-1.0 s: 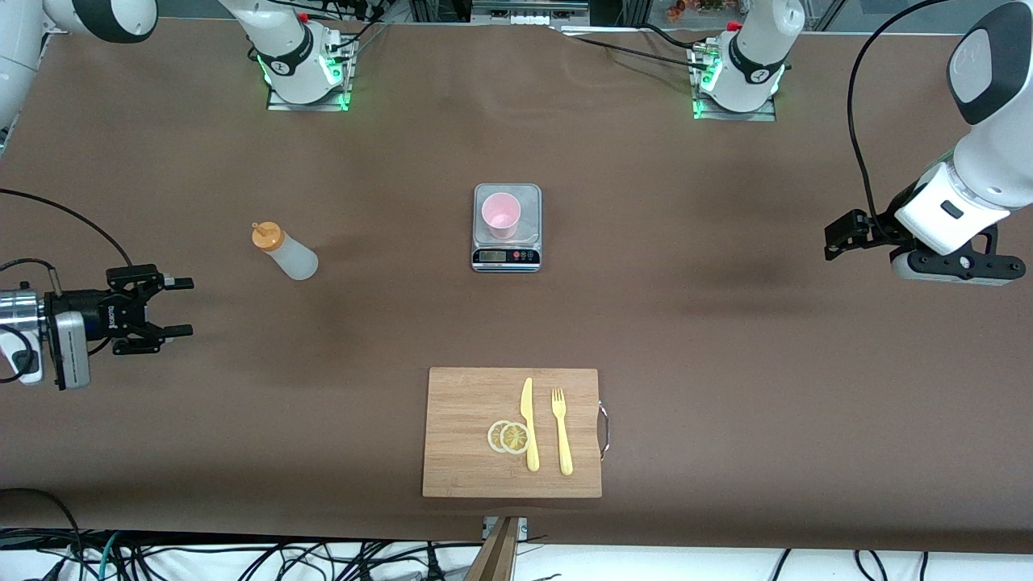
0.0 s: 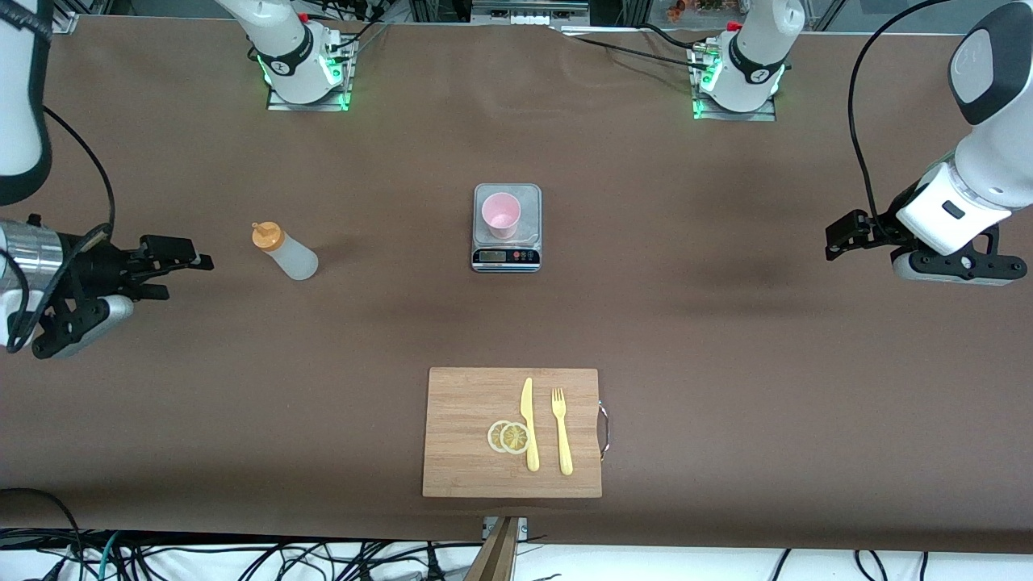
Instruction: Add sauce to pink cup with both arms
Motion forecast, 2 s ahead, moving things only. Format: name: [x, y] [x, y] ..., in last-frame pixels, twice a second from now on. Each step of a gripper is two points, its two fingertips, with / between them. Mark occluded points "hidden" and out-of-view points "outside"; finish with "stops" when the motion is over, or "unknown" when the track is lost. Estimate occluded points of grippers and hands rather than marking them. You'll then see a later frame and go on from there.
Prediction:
robot's right gripper: [169, 293]/[210, 265] [148, 269]/[197, 243] [88, 257]/[148, 235] [57, 239]/[121, 223] [72, 203]/[134, 199]

